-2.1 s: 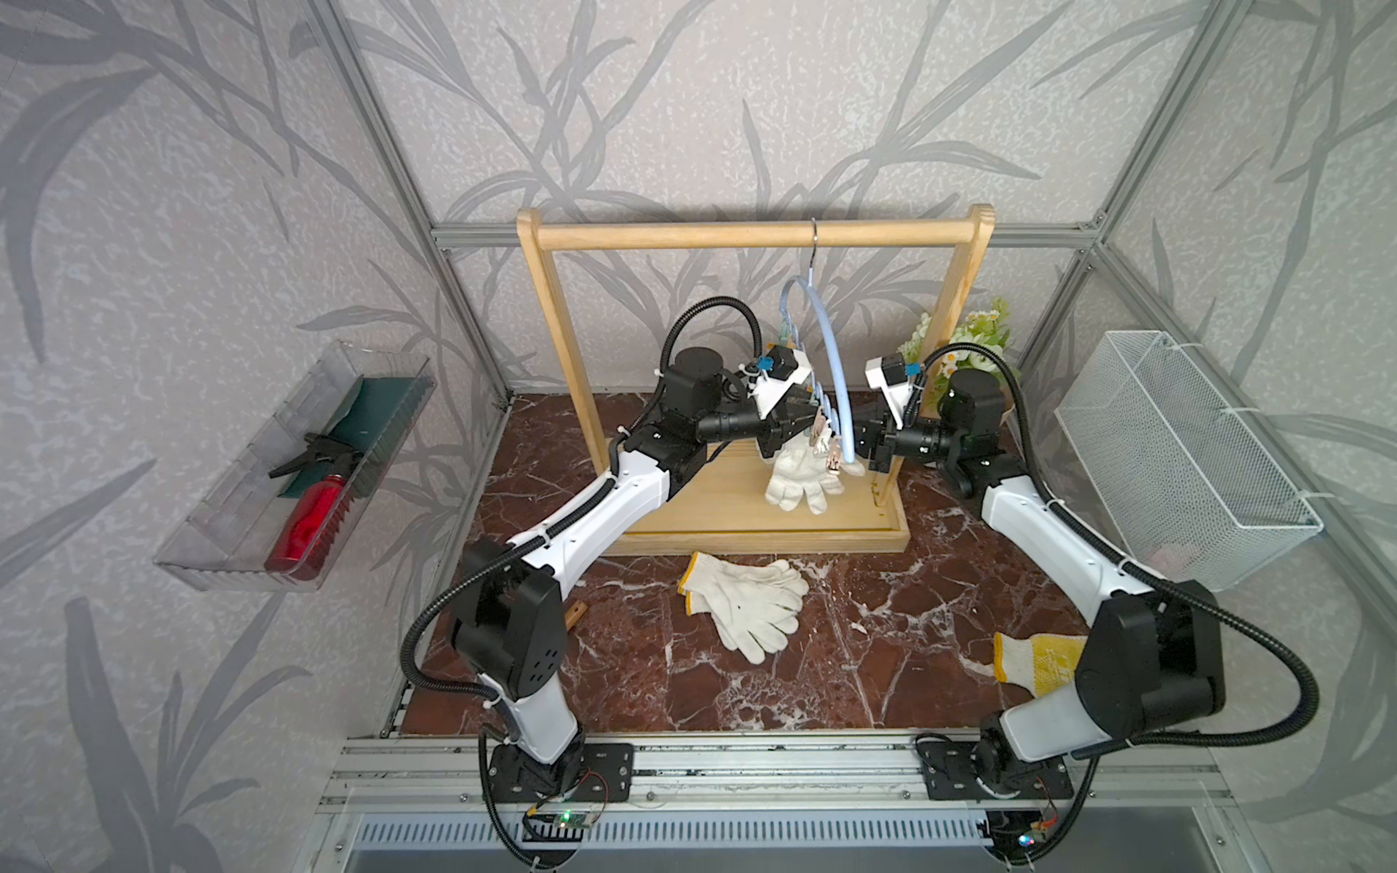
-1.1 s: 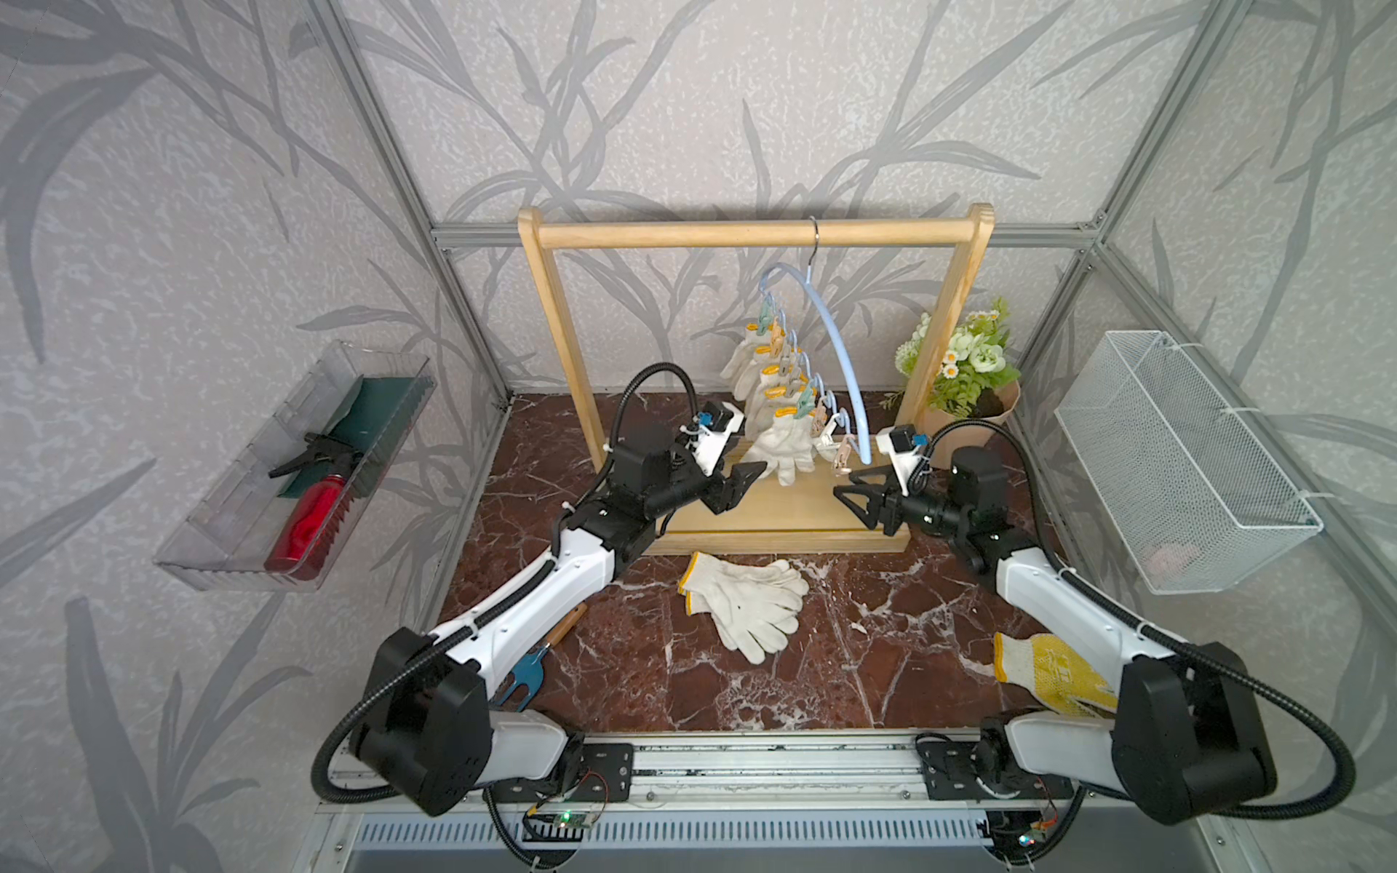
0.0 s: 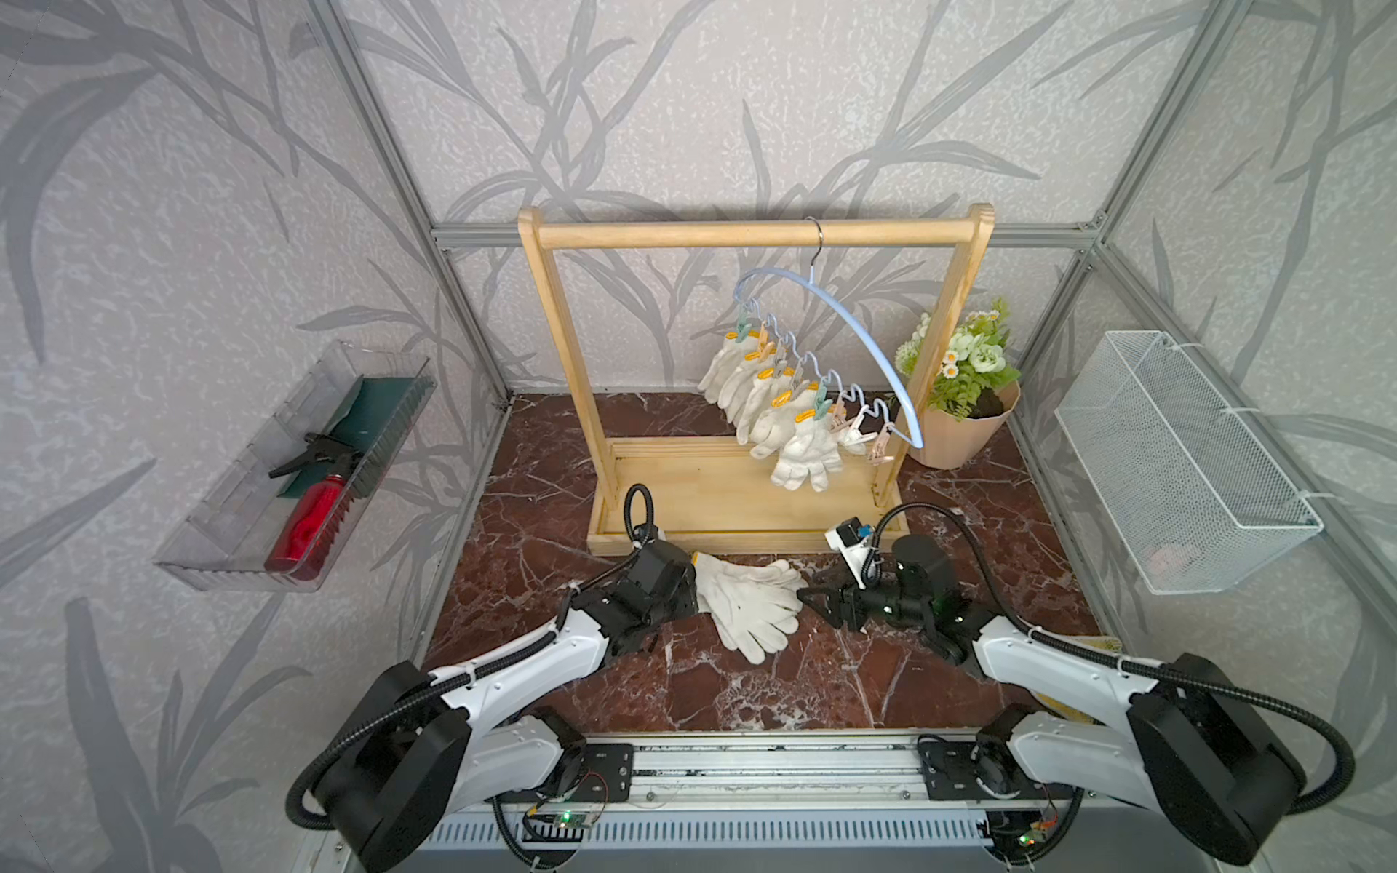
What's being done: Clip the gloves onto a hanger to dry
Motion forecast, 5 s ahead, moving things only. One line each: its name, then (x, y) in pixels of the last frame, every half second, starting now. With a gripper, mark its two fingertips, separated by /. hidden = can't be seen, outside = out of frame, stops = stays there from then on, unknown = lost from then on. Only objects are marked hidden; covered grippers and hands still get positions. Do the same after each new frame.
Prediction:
white glove with yellow cuff: (742, 605) (747, 605) (751, 602) (766, 589) (757, 609) (761, 603) (769, 599) (823, 570) (836, 563) stops
robot's left gripper: (667, 591)/(692, 585) (687, 586)/(699, 581) (694, 565)/(695, 565) (752, 555)/(753, 556) (755, 577)/(755, 578) (761, 573)/(761, 574) (759, 564)/(759, 565) (770, 489)/(783, 508) (821, 438)/(835, 464) (822, 415)/(836, 435) (824, 419)/(838, 440)
robot's right gripper: (798, 595)/(812, 580) (795, 596)/(809, 581) (791, 606)/(802, 592) (783, 595)/(786, 576) (797, 567)/(794, 545) (785, 573)/(781, 557) (785, 564)/(785, 563) (832, 535)/(832, 534) stops

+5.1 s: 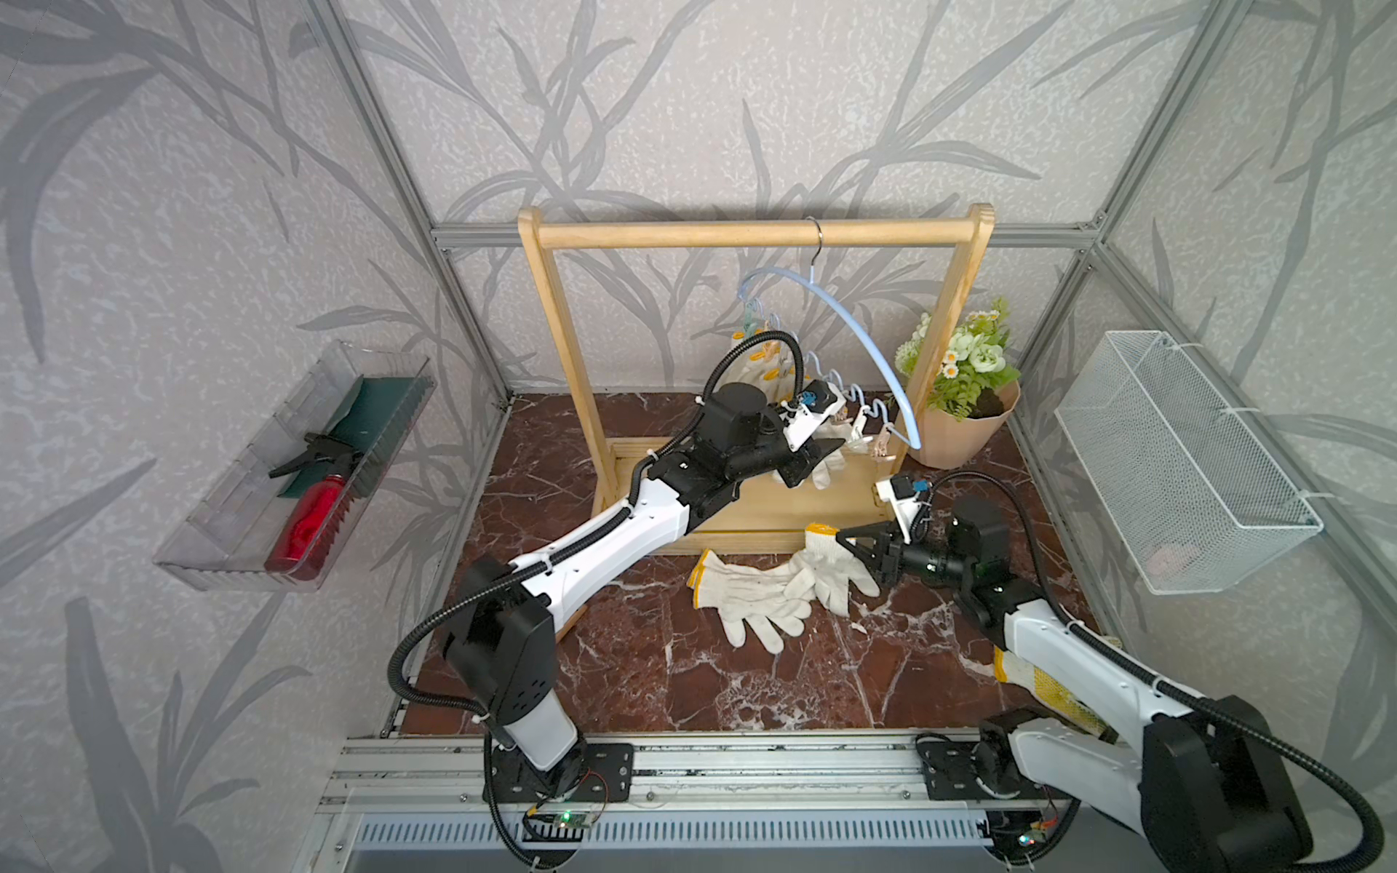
white glove with yellow cuff: (836, 563) (836, 563) (836, 563) (832, 551) (827, 528) (824, 497) stops
robot's left gripper: (828, 421)/(842, 441) (838, 410)/(853, 431) (843, 403)/(858, 424) (849, 406)/(856, 416) (845, 410)/(850, 419) (837, 421)/(841, 429) (831, 423)/(835, 430) stops
robot's right gripper: (838, 536)/(839, 535) (839, 535)/(840, 534) (839, 535)/(840, 535) (839, 535)/(839, 535) (838, 487)/(839, 486) (831, 459)/(832, 458) stops

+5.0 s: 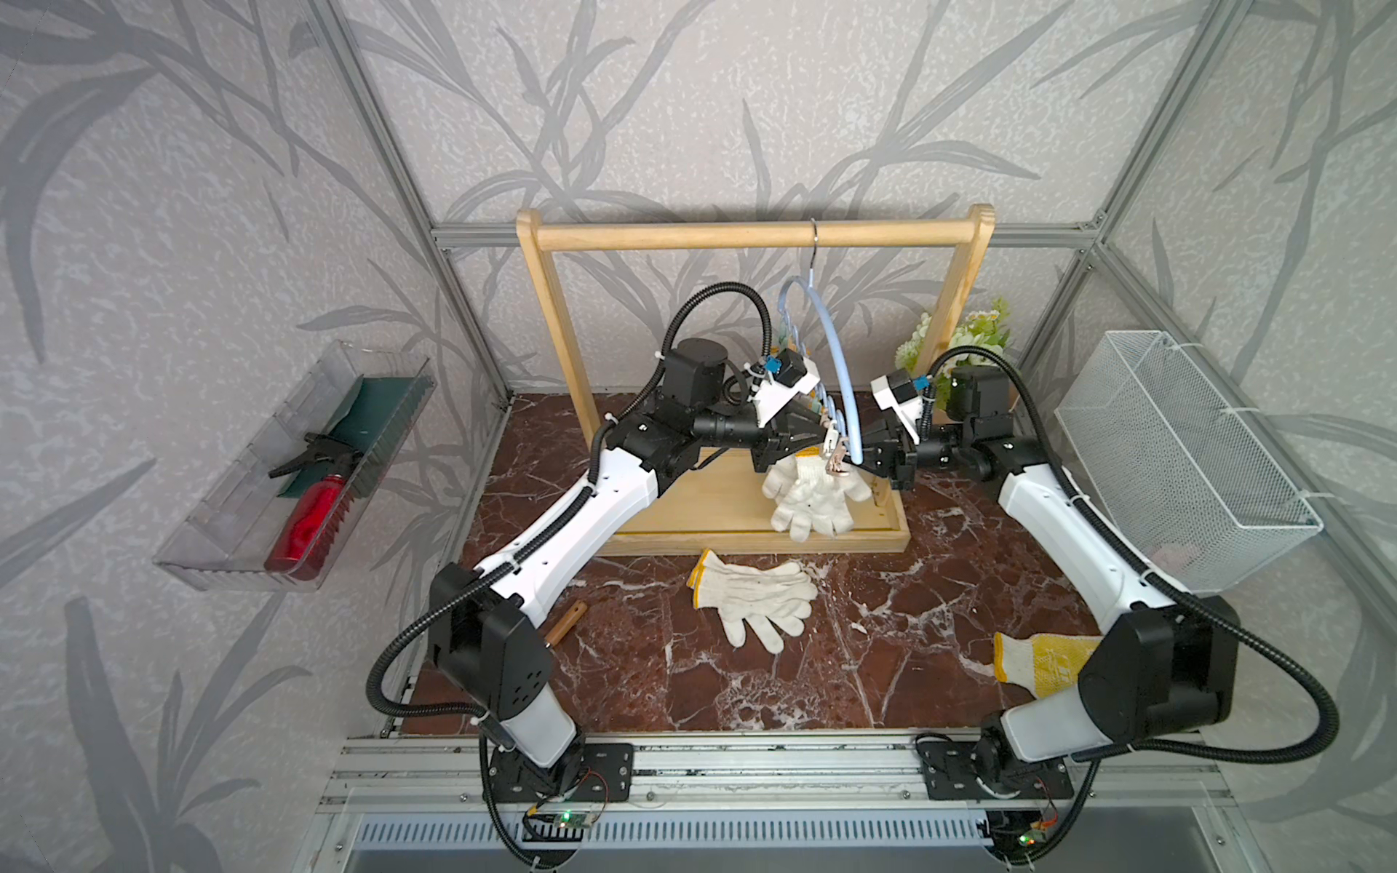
white glove with yellow cuff: (794, 471) (788, 463) (786, 459) (787, 456) (784, 457) stops
white glove with yellow cuff: (819, 493) (819, 491) (815, 487) (816, 480) (816, 476) (811, 465) (790, 467) (788, 469) (782, 475) (778, 466) (786, 476)
robot's left gripper: (829, 428)/(832, 435) (827, 427)/(829, 435) (825, 423)/(828, 429) (824, 417)/(827, 423) (822, 411)/(826, 417) (810, 411)/(823, 428) (770, 421)/(792, 442) (692, 509)/(723, 516) (679, 573)/(707, 571) (696, 603)/(713, 600) (728, 582)/(729, 582)
robot's right gripper: (831, 453)/(831, 451) (830, 443)/(830, 441) (829, 441)/(828, 440) (828, 432)/(828, 430) (829, 428)/(829, 427) (829, 429)/(829, 426) (830, 452)/(834, 434) (830, 525)/(844, 510) (812, 571)/(827, 556) (806, 575)/(821, 561) (794, 601)/(802, 584)

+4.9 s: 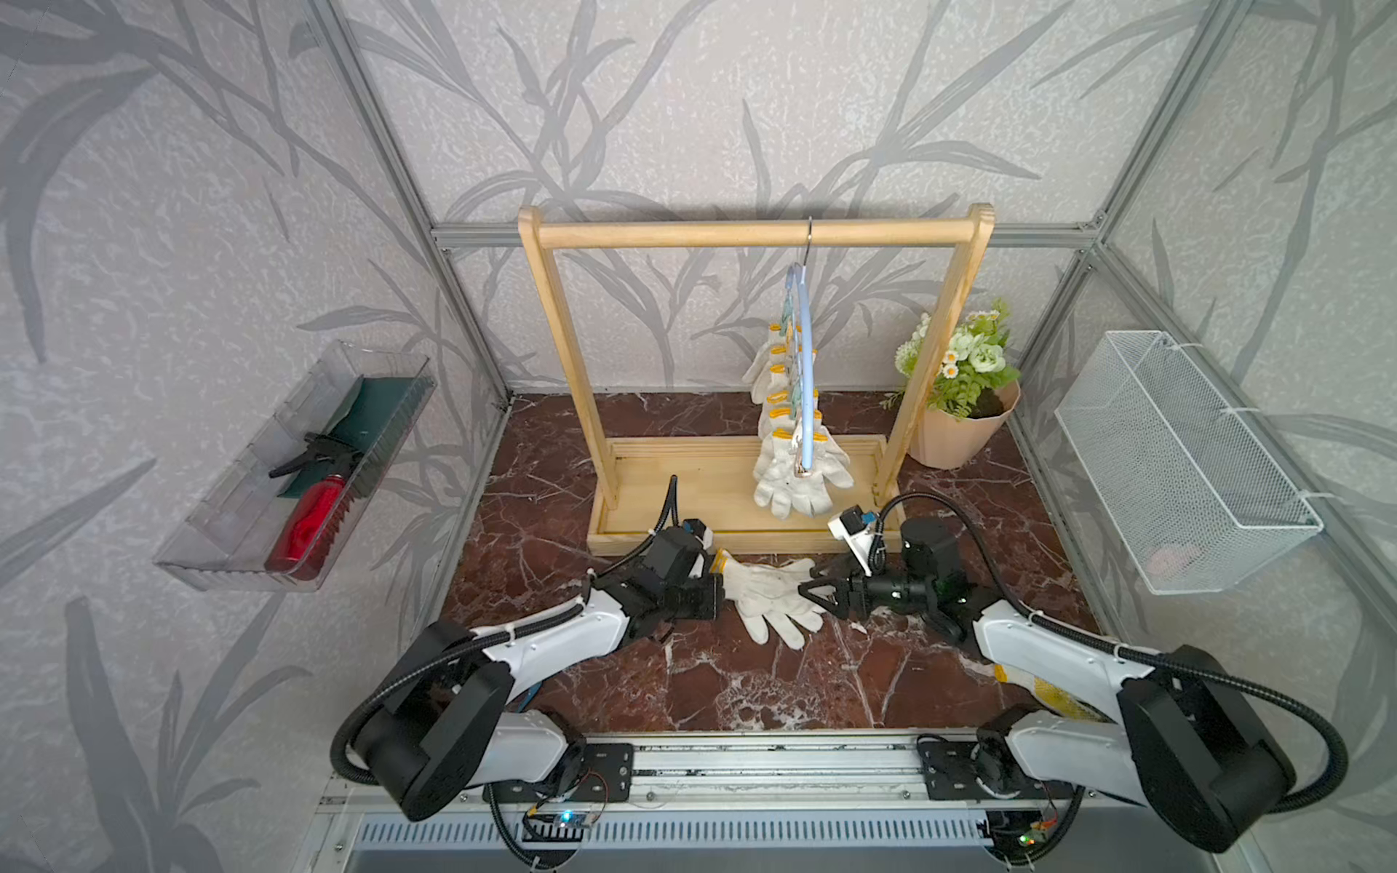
white glove with yellow cuff: (788, 478) (777, 469) (780, 476) (778, 469) (785, 472) (787, 472) (793, 473) (807, 472) (806, 470) (814, 467) (818, 465)
white glove with yellow cuff: (766, 587) (761, 594) (754, 612) (760, 615) (768, 612) (819, 575) (824, 560) stops
robot's left gripper: (721, 595)/(722, 595) (737, 585)/(738, 586) (732, 609)/(732, 610) (737, 606)/(737, 607) (737, 596)/(738, 597) (755, 514)/(769, 536) (767, 453)/(779, 472) (796, 450)/(803, 469) (816, 446)/(824, 468) (824, 429)/(834, 457) (842, 427)/(852, 456)
robot's right gripper: (799, 590)/(809, 575) (780, 593)/(782, 571) (770, 585)/(765, 560) (765, 598)/(755, 572) (762, 587)/(762, 585) (817, 539)/(818, 537) stops

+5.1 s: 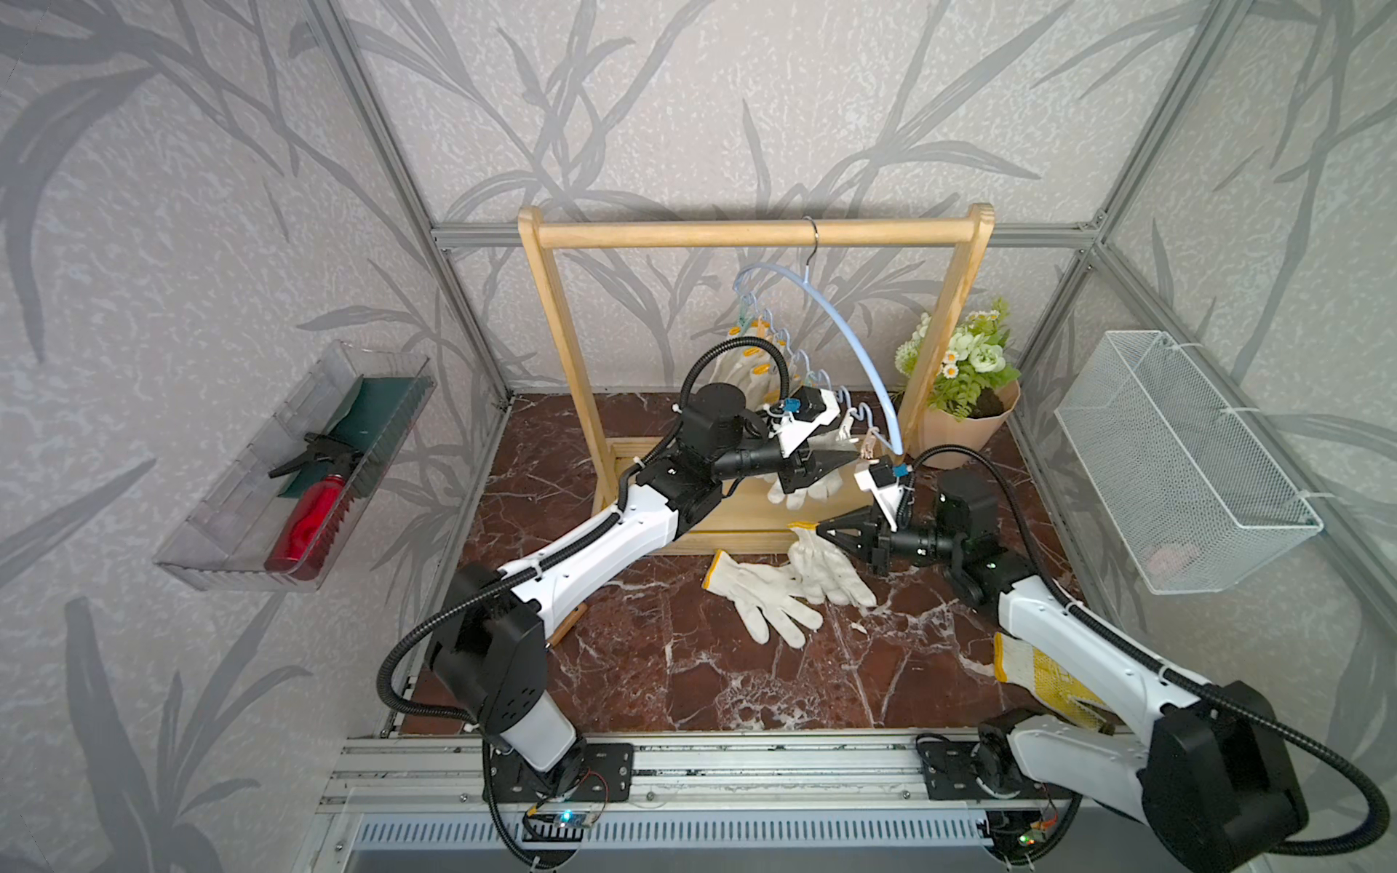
white glove with yellow cuff: (827, 565) (830, 563) (857, 524) (884, 485) (875, 487) (873, 487) (871, 487) (869, 488) (853, 504) (838, 498) (832, 500)
robot's right gripper: (818, 529)/(819, 527) (822, 526)/(823, 525) (889, 499)/(891, 498) (897, 432)/(898, 431) (880, 422)/(882, 421) (877, 423)/(878, 422) (873, 425)/(875, 424) (872, 426)/(874, 425) (847, 463)/(848, 462) (838, 461)/(839, 460) (834, 459)/(834, 457)

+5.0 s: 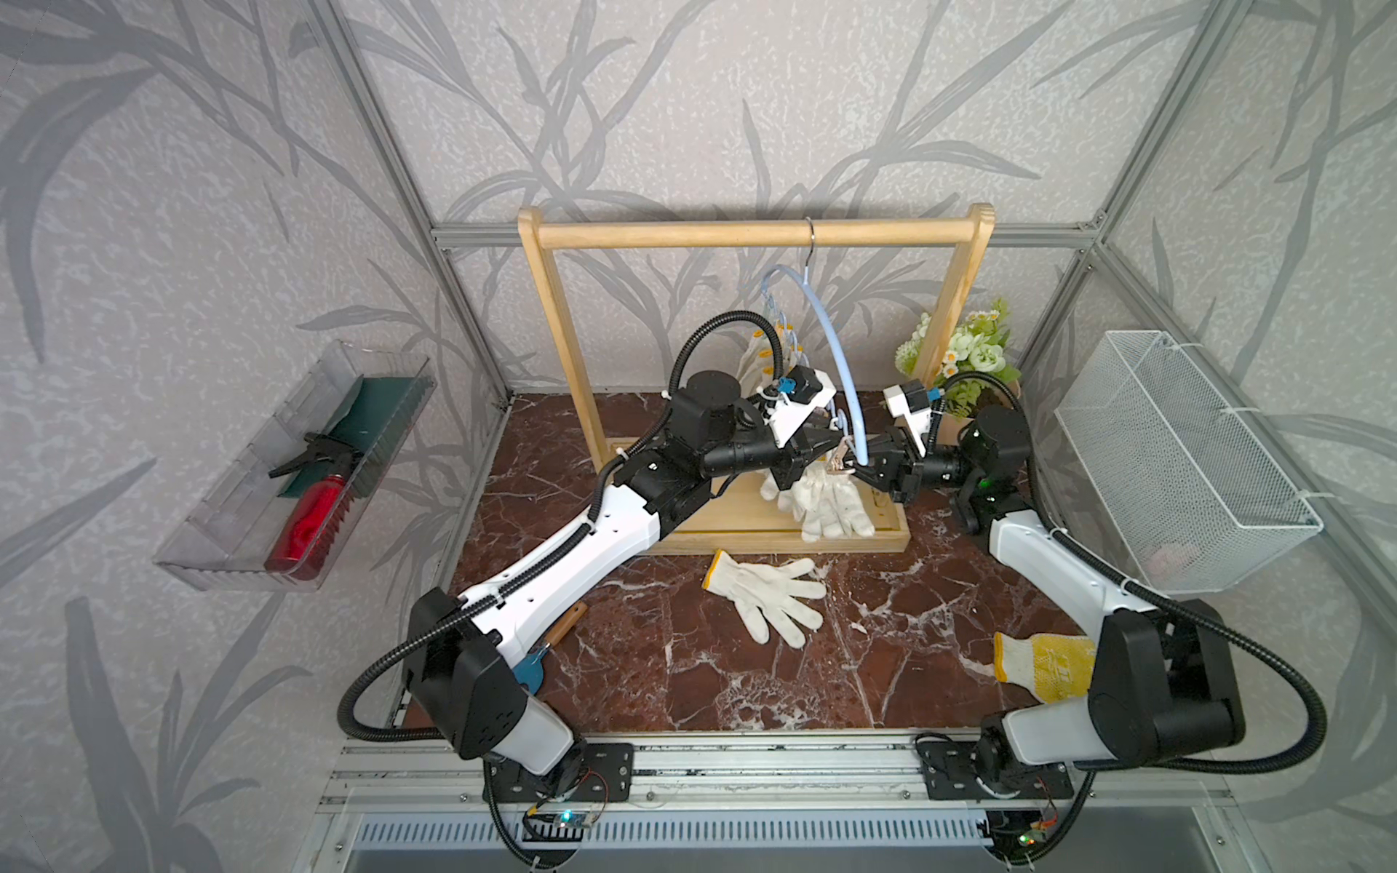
white glove with yellow cuff: (832, 500) (830, 502) (835, 499) (844, 498) (841, 483) (843, 478) (844, 473) (836, 474) (826, 479) (818, 481) (814, 482)
white glove with yellow cuff: (766, 596) (766, 596) (766, 596) (766, 596) (766, 596) (766, 596) (766, 596) (771, 594) (777, 601) (775, 619) (773, 629)
robot's left gripper: (843, 429)/(847, 437) (843, 434)/(847, 441) (843, 434)/(846, 441) (831, 426)/(842, 447) (739, 452)/(764, 469) (704, 546)/(729, 552) (696, 573)/(721, 577) (704, 582)/(720, 584) (739, 580)/(740, 580) (758, 585)/(758, 586) (766, 602)/(766, 603)
robot's right gripper: (834, 459)/(834, 457) (834, 463)/(833, 461) (838, 459)/(837, 457) (840, 463)/(838, 449) (846, 488)/(860, 472) (844, 530)/(865, 519) (839, 565)/(862, 555) (831, 577)/(852, 565) (805, 603)/(817, 587) (792, 587)/(789, 560) (791, 602)/(778, 567)

